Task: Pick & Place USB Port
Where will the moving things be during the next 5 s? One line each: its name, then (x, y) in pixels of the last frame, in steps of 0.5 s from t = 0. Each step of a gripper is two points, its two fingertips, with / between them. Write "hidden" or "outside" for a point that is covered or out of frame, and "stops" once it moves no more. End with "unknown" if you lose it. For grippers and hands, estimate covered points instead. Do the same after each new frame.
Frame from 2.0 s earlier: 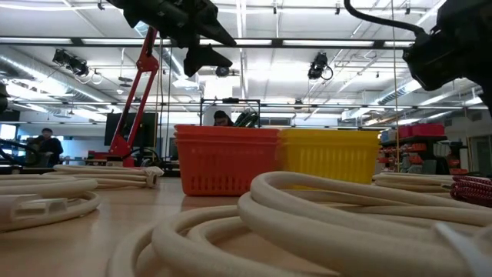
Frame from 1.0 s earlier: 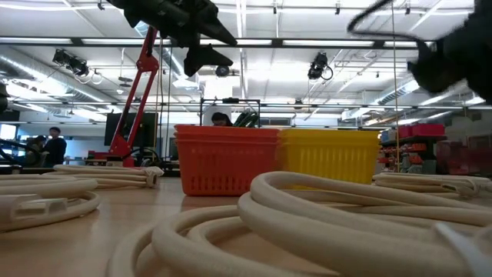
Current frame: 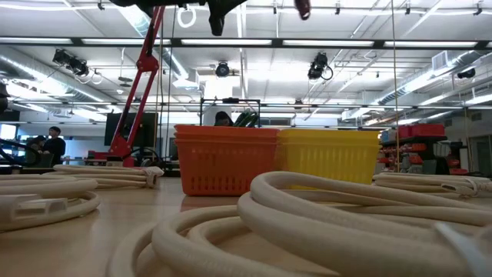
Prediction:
red braided USB cable: (303, 5) (266, 5) (263, 3) (257, 4) (243, 28) (229, 52) (214, 90) (210, 116) (215, 125) (219, 132) (220, 142)
robot's left gripper: outside outside (255, 1)/outside outside outside (233, 57)/(235, 55) (227, 84)/(229, 81) (216, 116)/(219, 114) (214, 130)/(218, 127) (216, 129)/(225, 123) (222, 117)/(240, 103)
robot's right gripper: outside outside outside outside outside outside/(267, 2) outside/(275, 6) (278, 5)/(280, 12) (277, 4)/(280, 11) (278, 5)/(280, 12) (279, 8)/(281, 15)

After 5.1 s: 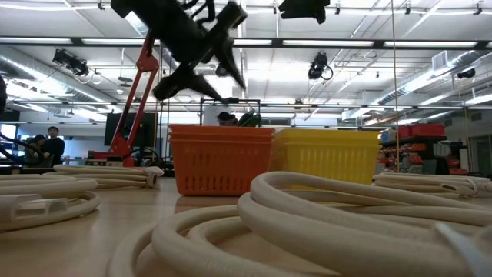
coiled white USB cable: (105, 177) (105, 177) (105, 177) (104, 177) (100, 176) (109, 148) (136, 81) (171, 54) (207, 38) (244, 21) (263, 34)
robot's left gripper: (230, 104)/(246, 88) (174, 108)/(190, 97) (81, 118)/(87, 114) (77, 158)/(71, 157) (86, 183)/(80, 185) (83, 190)/(83, 190) (139, 86)/(139, 86) outside outside outside (261, 2)/outside
robot's right gripper: (279, 9)/(282, 16) (281, 12)/(283, 19) (282, 14)/(284, 21) (282, 15)/(285, 22) (284, 18)/(287, 25) (282, 15)/(285, 22) (288, 22)/(290, 30) outside outside outside outside

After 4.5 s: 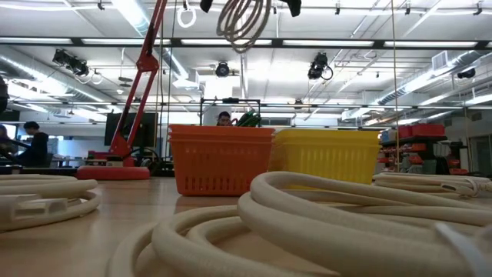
coiled white USB cable: (244, 21) (263, 34) (283, 48) (314, 48) (321, 59) (316, 69) (310, 71) (309, 79) (310, 94) (315, 105) (321, 113)
robot's left gripper: outside (261, 2)/outside (245, 7)/(251, 1) (220, 3)/outside (223, 5)/(228, 1) stops
robot's right gripper: outside outside (280, 25)/(280, 26) (316, 17)/(316, 19) (314, 8)/(314, 11) (306, 19)/(306, 21) (310, 37)/(311, 39) (317, 40)/(318, 42) (310, 58)/(311, 60) (309, 73)/(310, 75) (306, 79)/(307, 81)

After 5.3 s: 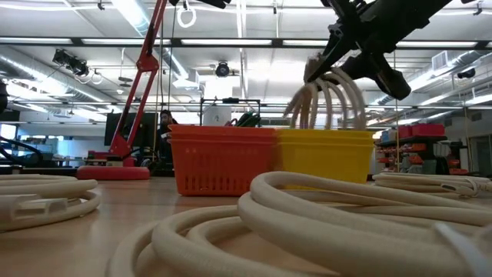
coiled white USB cable: (324, 118) (312, 125) (300, 132) (290, 138) stops
coiled white USB cable: (432, 185) (432, 185) (432, 185) (432, 185) (434, 185) (436, 185) (399, 119) (358, 42) (333, 3) (323, 4) (323, 5)
robot's left gripper: (224, 7)/(229, 2) (224, 7)/(229, 2) (225, 6)/(230, 1) (225, 6)/(230, 1) (226, 5)/outside (226, 4)/outside (226, 5)/outside outside outside outside outside
robot's right gripper: (307, 82)/(313, 89) (303, 78)/(312, 89) (310, 84)/(316, 92) (406, 122)/(410, 124) (417, 139)/(420, 143) (447, 184)/(452, 188) (435, 179)/(436, 180) outside/(331, 0) outside outside outside

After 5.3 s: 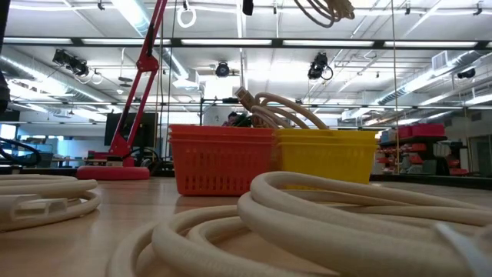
coiled white USB cable: (324, 6) (325, 5) (327, 5) (327, 5) (336, 3) (323, 10) (310, 31) (309, 56) (306, 78) (315, 93) (315, 105)
robot's left gripper: outside outside outside outside outside outside (286, 10)/(286, 9) (290, 24)/(290, 23) (296, 34)/(297, 33) (299, 50)/(299, 49) (300, 67)/(301, 66)
robot's right gripper: outside outside outside outside outside outside outside outside/(358, 3) outside/(367, 1) outside/(367, 0) (381, 10)/(382, 13)

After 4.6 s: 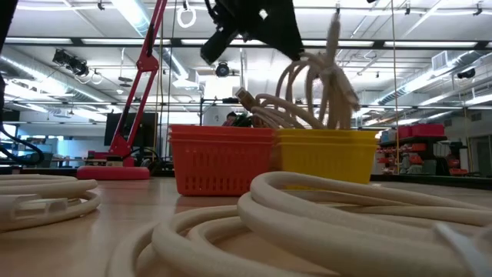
coiled white USB cable: (317, 96) (314, 108) (317, 120) stops
coiled white USB cable: (315, 235) (315, 235) (315, 235) (315, 235) (315, 235) (315, 235) (315, 235) (306, 158) (297, 82) (288, 6) (304, 1)
robot's left gripper: (299, 59)/(300, 58) (294, 75)/(296, 73) (280, 71)/(287, 66) (265, 45)/(270, 40) (195, 46)/(198, 43) (152, 10)/(152, 6) (152, 1)/outside (152, 1)/outside (151, 2)/outside (153, 1)/outside outside
robot's right gripper: outside/(368, 1) (387, 13)/(388, 16) (404, 17)/(405, 22) outside/(365, 10) outside outside (465, 144)/(470, 163) (427, 208)/(443, 235) (423, 222)/(423, 223) (357, 5)/(357, 6) outside

